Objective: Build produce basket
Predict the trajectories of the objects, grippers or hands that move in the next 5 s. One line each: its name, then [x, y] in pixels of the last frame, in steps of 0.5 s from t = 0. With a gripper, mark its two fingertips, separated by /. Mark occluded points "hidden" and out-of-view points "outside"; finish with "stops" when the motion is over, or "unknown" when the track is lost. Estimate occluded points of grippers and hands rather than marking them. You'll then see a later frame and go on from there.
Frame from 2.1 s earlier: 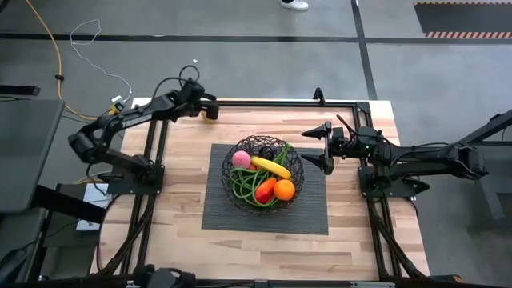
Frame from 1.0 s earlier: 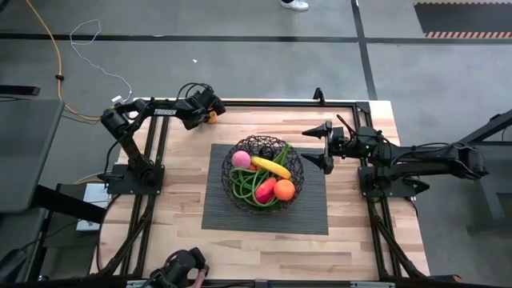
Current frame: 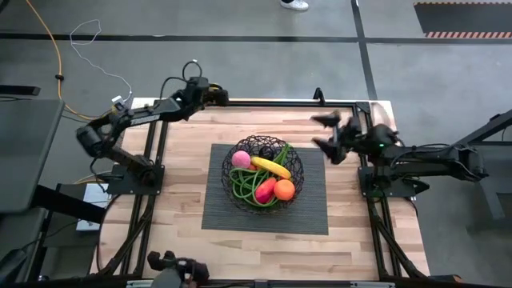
small yellow-orange fruit: [214, 91] [227, 97] [236, 122] [244, 153] [246, 171] [245, 179] [245, 184] [246, 188] stops
robot's left gripper: [211, 91]/[221, 92] [223, 87]/[231, 91] [248, 136]/[251, 147] [248, 156]/[249, 169] [252, 173]/[252, 185] [250, 176]/[249, 189] [251, 165]/[251, 184] [244, 131]/[247, 147] [222, 137]/[222, 142] [219, 147]/[219, 147] [200, 145]/[200, 145]
robot's right gripper: [309, 141]/[308, 121] [304, 131]/[307, 110] [305, 146]/[303, 124] stops

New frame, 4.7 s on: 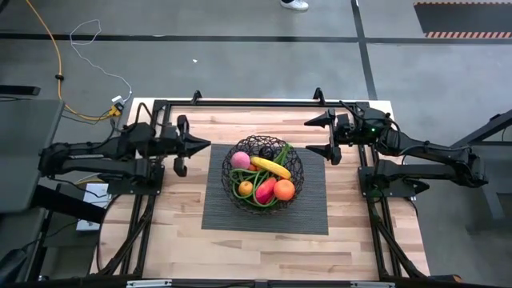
robot's left gripper: [211, 143]/[211, 143] [198, 148]/[198, 148] [194, 152]/[194, 152] [200, 157]/[200, 157] stops
robot's right gripper: [305, 146]/[303, 125] [305, 146]/[303, 125] [305, 146]/[303, 125] [306, 147]/[303, 125] [306, 144]/[304, 124] [305, 146]/[304, 127] [317, 155]/[315, 136] [318, 156]/[317, 138] [319, 161]/[319, 160] [318, 170]/[318, 170] [318, 168]/[318, 168]

